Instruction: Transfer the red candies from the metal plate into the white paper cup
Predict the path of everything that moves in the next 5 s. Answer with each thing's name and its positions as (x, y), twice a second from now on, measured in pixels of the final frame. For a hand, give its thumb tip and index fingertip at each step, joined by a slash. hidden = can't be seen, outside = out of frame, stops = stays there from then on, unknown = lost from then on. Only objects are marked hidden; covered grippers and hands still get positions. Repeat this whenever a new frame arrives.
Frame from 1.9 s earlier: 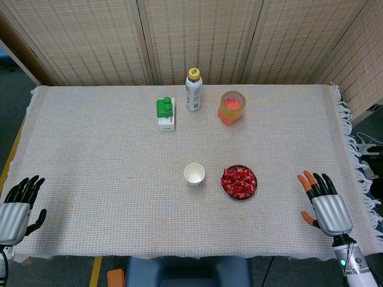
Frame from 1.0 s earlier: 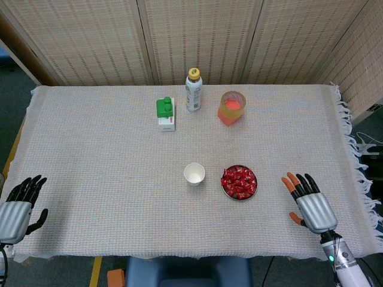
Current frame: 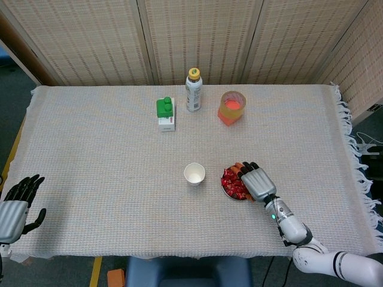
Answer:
right robot hand: (247, 196)/(232, 168) (246, 196)/(232, 172) (245, 195)/(234, 175) (243, 193)/(235, 177) (241, 192)/(236, 177) (240, 190)/(236, 178) (240, 188)/(236, 178) (238, 184)/(234, 175) (226, 175)/(223, 166) (194, 176)/(190, 166) (189, 173)/(186, 163)

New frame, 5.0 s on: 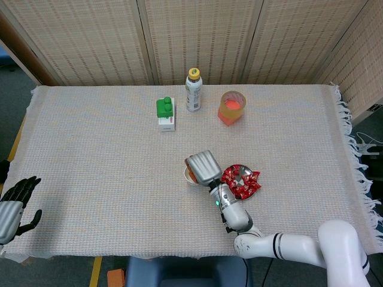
red wrapped candy: (256, 186) (256, 186) (256, 186) hidden hidden hidden hidden (258, 184) (257, 184) (259, 189) (267, 200)
right robot hand: (189, 173)/(186, 163) (189, 173)/(186, 162) (200, 171)/(197, 158) (225, 177)/(219, 162) (234, 188)/(224, 173) (235, 191)/(227, 178) (235, 192)/(230, 182) stops

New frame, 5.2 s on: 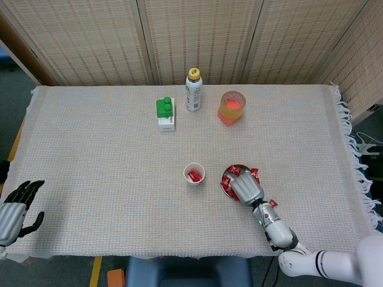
red wrapped candy: (226, 182) (224, 181) (214, 176) (197, 174) (192, 178) stops
right robot hand: (235, 191)/(232, 182) (231, 185)/(227, 176) (216, 179)/(211, 167) (200, 178)/(194, 164) (197, 178)/(190, 163) (200, 174)/(195, 160) (211, 176)/(205, 160) (247, 192)/(232, 165) (260, 191)/(246, 164) (261, 189)/(249, 163) (259, 187)/(251, 169)

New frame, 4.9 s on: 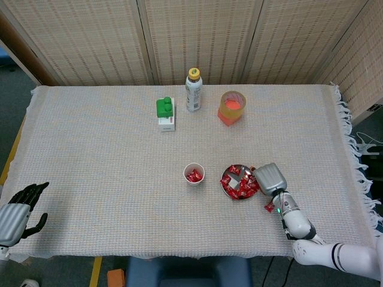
red wrapped candy: (253, 173) (252, 174) (249, 174) (247, 176) hidden hidden (229, 173) (201, 173) (189, 174) stops
right robot hand: (259, 187)/(252, 169) (259, 188)/(248, 166) (255, 187)/(248, 172) (253, 185)/(246, 173) (251, 185)/(246, 174) (248, 182)/(244, 171) (231, 177)/(227, 165) (204, 175)/(197, 161) (199, 174)/(188, 151) (256, 204)/(242, 180) (278, 213)/(267, 194)

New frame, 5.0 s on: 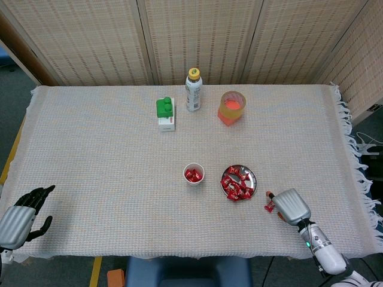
red wrapped candy: (271, 206) (270, 207) (260, 202) (226, 186) (197, 175) stops
right robot hand: (278, 213)/(267, 194) (273, 211)/(265, 196) (260, 206)/(256, 192) (226, 190)/(221, 174) (198, 179)/(193, 163) (202, 179)/(190, 153) (245, 191)/(232, 161) (253, 199)/(243, 175) (246, 198)/(238, 178) (248, 197)/(241, 176) (248, 194)/(242, 178)

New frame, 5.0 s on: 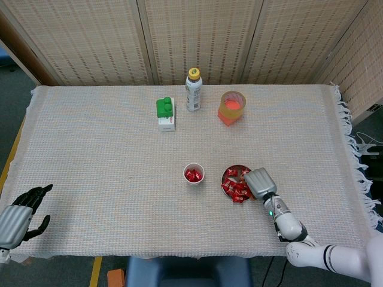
red wrapped candy: (246, 188) (246, 187) (241, 184) (215, 172) (191, 169) (192, 173) stops
right robot hand: (248, 194)/(242, 178) (248, 191)/(244, 178) (242, 188)/(239, 174) (214, 175)/(210, 161) (191, 174)/(189, 161) (192, 176)/(181, 154) (203, 176)/(189, 149) (216, 179)/(202, 151) (243, 192)/(230, 168) (248, 197)/(237, 177) (243, 198)/(233, 181)

